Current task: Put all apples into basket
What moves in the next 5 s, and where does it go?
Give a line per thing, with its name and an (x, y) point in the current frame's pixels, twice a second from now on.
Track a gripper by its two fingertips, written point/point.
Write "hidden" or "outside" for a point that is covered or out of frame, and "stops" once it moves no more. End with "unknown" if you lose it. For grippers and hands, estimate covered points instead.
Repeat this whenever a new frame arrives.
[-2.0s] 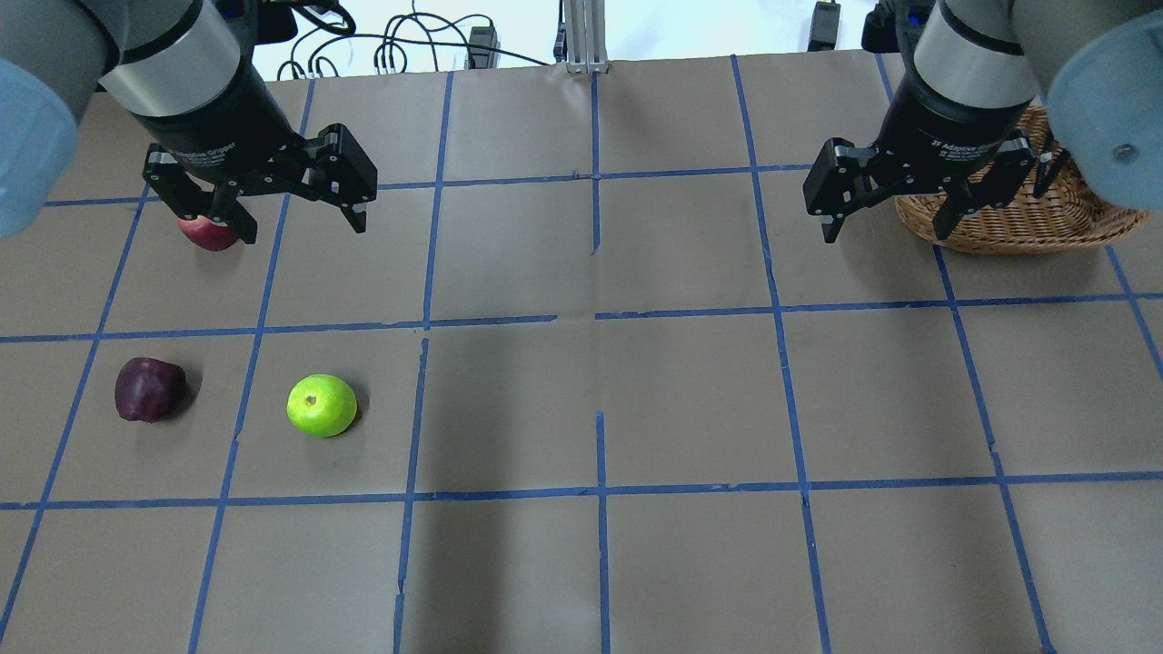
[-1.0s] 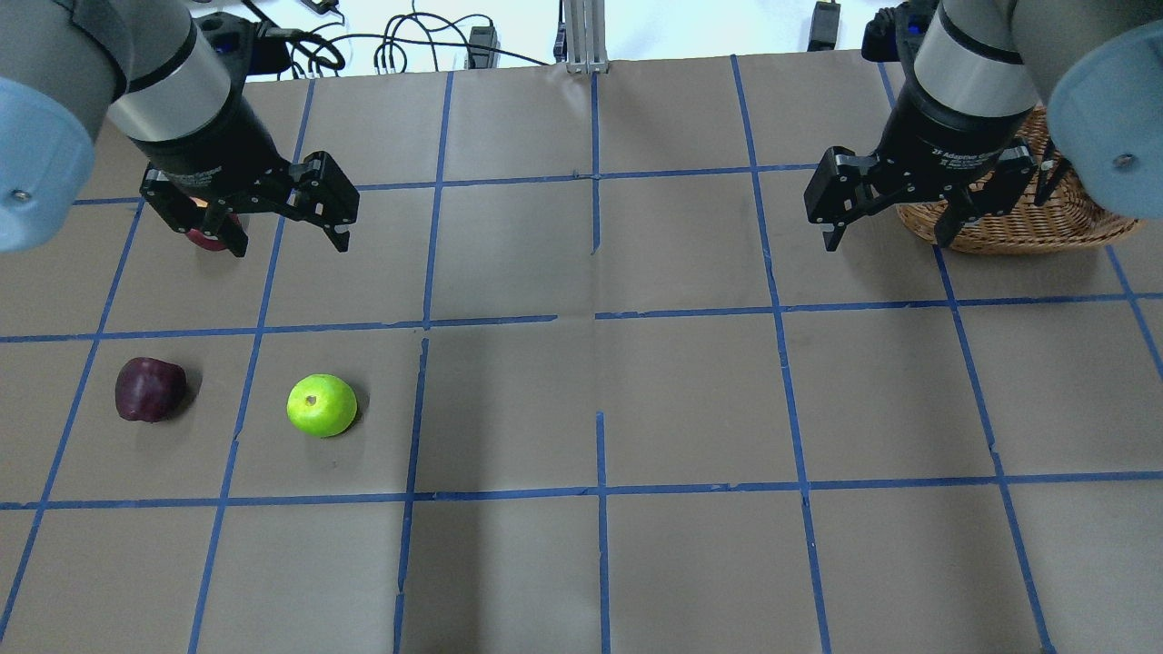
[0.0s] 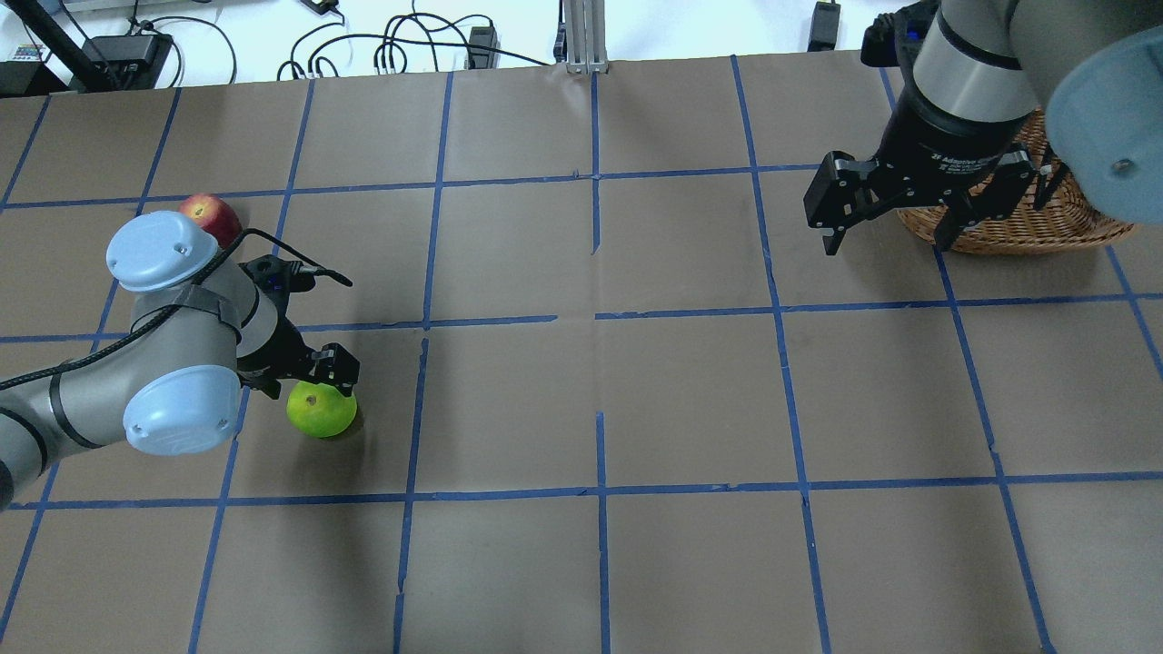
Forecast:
green apple: (322, 405) (320, 405) (338, 371) (422, 325) (583, 291) stops
robot's left gripper: (281, 392)/(347, 389) (292, 407)/(356, 403) (319, 370)/(377, 358) (476, 311)/(524, 280) (567, 314)/(605, 272) (546, 306)/(593, 264) (369, 267)/(439, 245) (165, 297)/(235, 300) (85, 366)/(144, 381) (123, 390)/(174, 408) (140, 372)/(184, 383)
robot's right gripper: (831, 247)/(933, 244) (831, 248)/(932, 245) (829, 258)/(930, 255) (826, 286)/(926, 284) (815, 289)/(910, 286) (793, 275)/(881, 275) (707, 256)/(786, 265) (613, 256)/(682, 274) (574, 263)/(637, 282) (566, 273)/(627, 292) (560, 275)/(619, 293)

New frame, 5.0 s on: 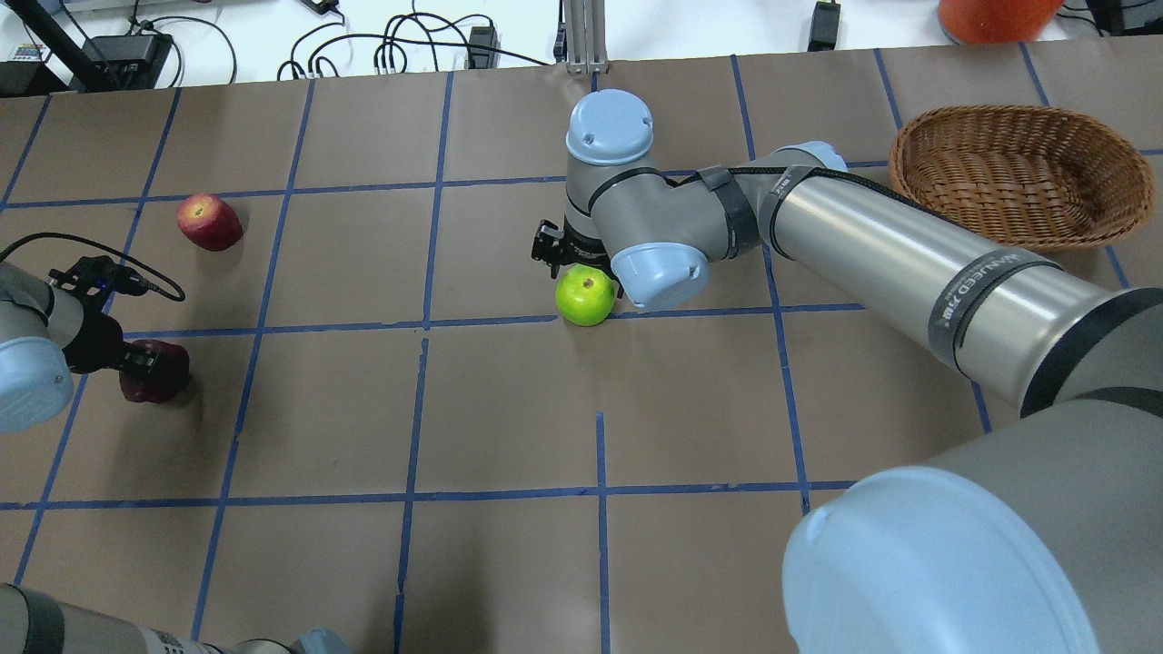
green apple: (585, 294) (579, 296) (598, 278) (699, 208) (939, 159) (1030, 164) (1078, 176) stops
dark purple apple: (154, 371) (205, 321) (324, 311) (470, 315) (582, 309) stops
robot's left gripper: (140, 369)/(185, 380) (195, 322)/(246, 323) (349, 322)/(401, 306) (488, 327)/(535, 298) (561, 323)/(605, 291) (527, 284)/(581, 248) (345, 201)/(413, 186) (173, 179)/(238, 189) (154, 202)/(210, 215) (182, 217)/(232, 228) (189, 218)/(233, 226)
robot's right gripper: (559, 275)/(619, 293) (552, 294)/(609, 310) (570, 272)/(623, 288) (710, 183)/(767, 199) (902, 159)/(966, 164) (1000, 166)/(1065, 160) (1046, 184)/(1109, 173) (1053, 176)/(1122, 161) (984, 159)/(1054, 142) (760, 178)/(831, 165) (616, 237)/(684, 224)

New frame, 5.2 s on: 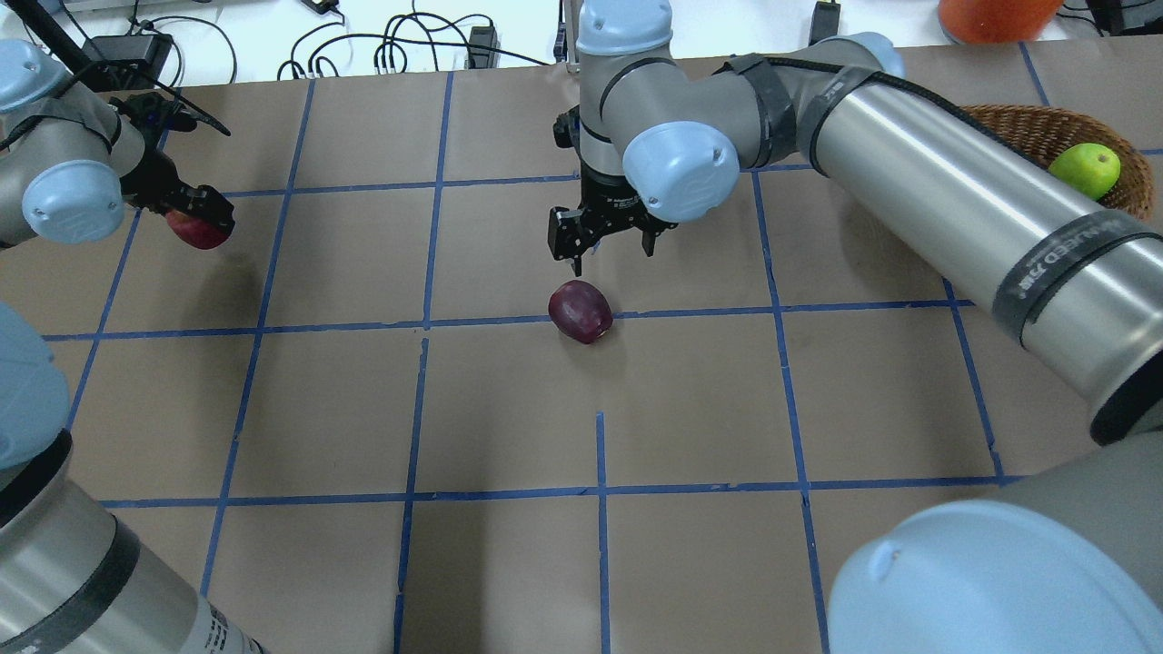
dark purple apple: (580, 311) (581, 312) (578, 316) (655, 261) (733, 206) (895, 156) (1000, 154) (1034, 174) hidden hidden hidden
red apple: (200, 220) (244, 270) (342, 309) (407, 310) (471, 312) (562, 314) (596, 319) (605, 325) stops
robot's left gripper: (183, 221)/(229, 229) (225, 279)/(278, 277) (316, 317)/(373, 302) (374, 325)/(428, 301) (467, 328)/(515, 295) (565, 331)/(605, 294) (566, 324)/(616, 285) (544, 257)/(609, 226) (384, 243)/(474, 234) (262, 236)/(361, 233) (250, 226)/(348, 226)
robot's right gripper: (584, 267)/(649, 250) (549, 316)/(609, 294) (548, 337)/(604, 314) (561, 307)/(607, 290) (728, 198)/(780, 194) (931, 151)/(989, 146) (999, 172)/(1056, 168) (1009, 186)/(1072, 185) (981, 160)/(1054, 159) (778, 175)/(850, 176) (614, 235)/(680, 246)

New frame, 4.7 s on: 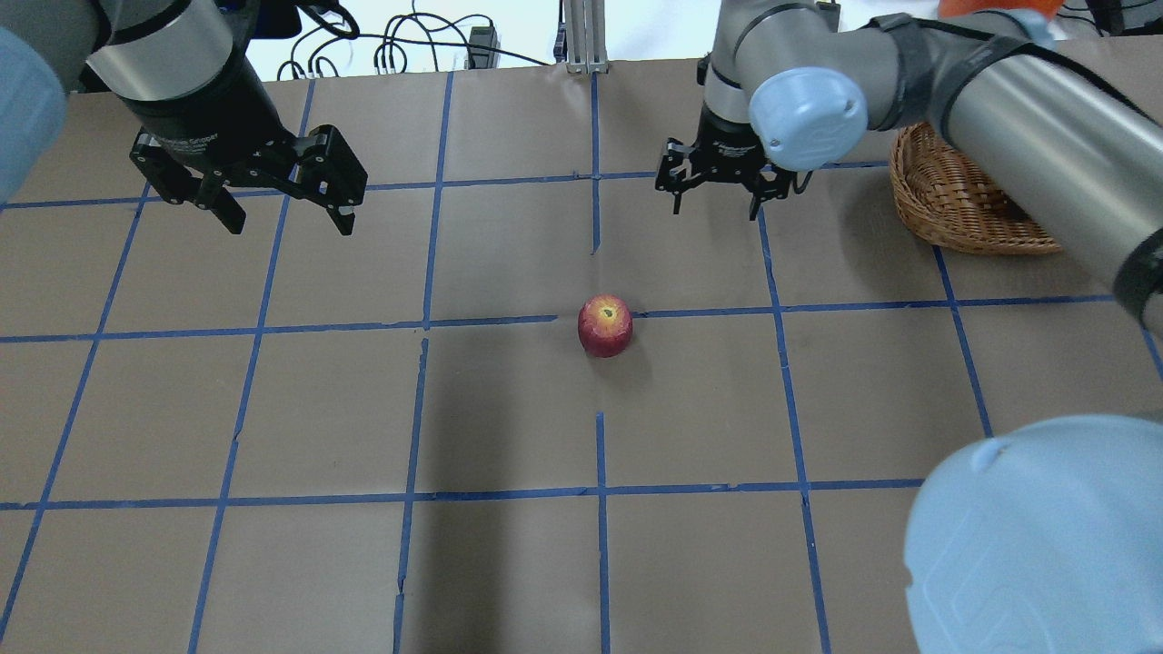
red apple: (605, 325) (605, 325) (605, 325) (605, 325) (625, 303) (724, 227) (912, 166) (935, 177) (958, 188) (972, 194) (972, 194)
robot's left gripper: (247, 226)/(346, 227) (253, 223)/(351, 223) (252, 206)/(350, 206) stops
robot's right gripper: (683, 209)/(752, 215) (587, 255)/(652, 267) (581, 291)/(644, 301) (578, 316)/(639, 327) (580, 312)/(629, 324) (697, 221)/(752, 233) (916, 160)/(976, 161) (961, 174)/(1016, 170) (949, 195)/(1004, 192) (958, 181)/(1029, 178) (958, 173)/(1053, 171)

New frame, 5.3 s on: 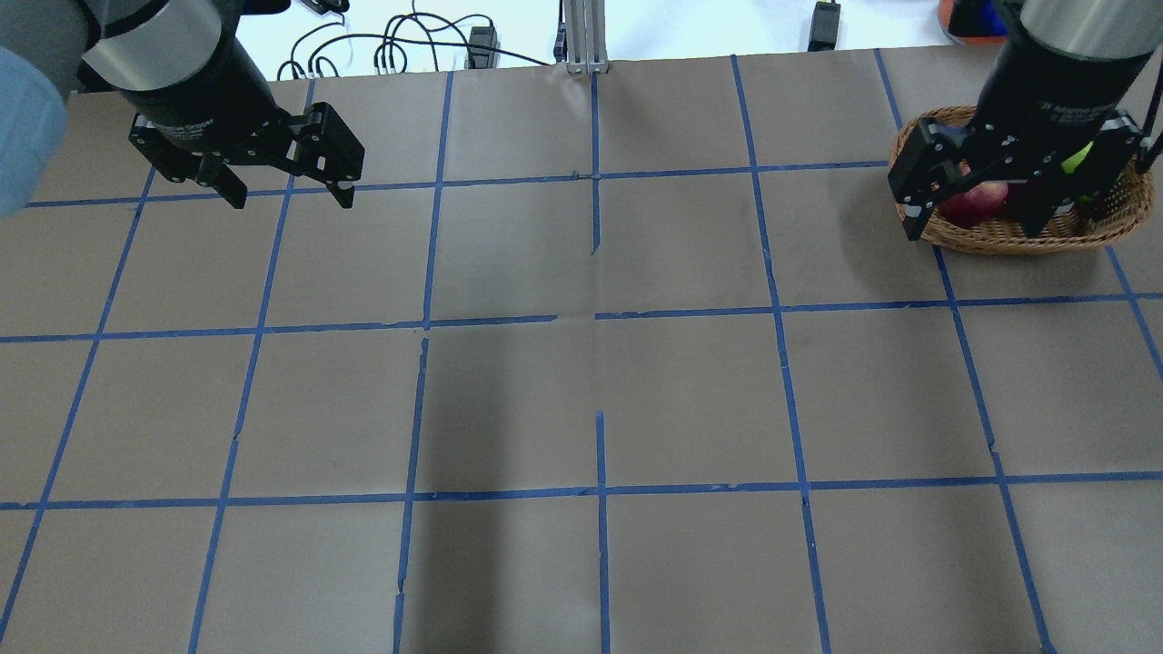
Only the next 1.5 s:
robot's right gripper: (912, 232)/(1019, 230) (829, 286)/(936, 284) (827, 273)/(935, 273) (843, 267)/(950, 270)

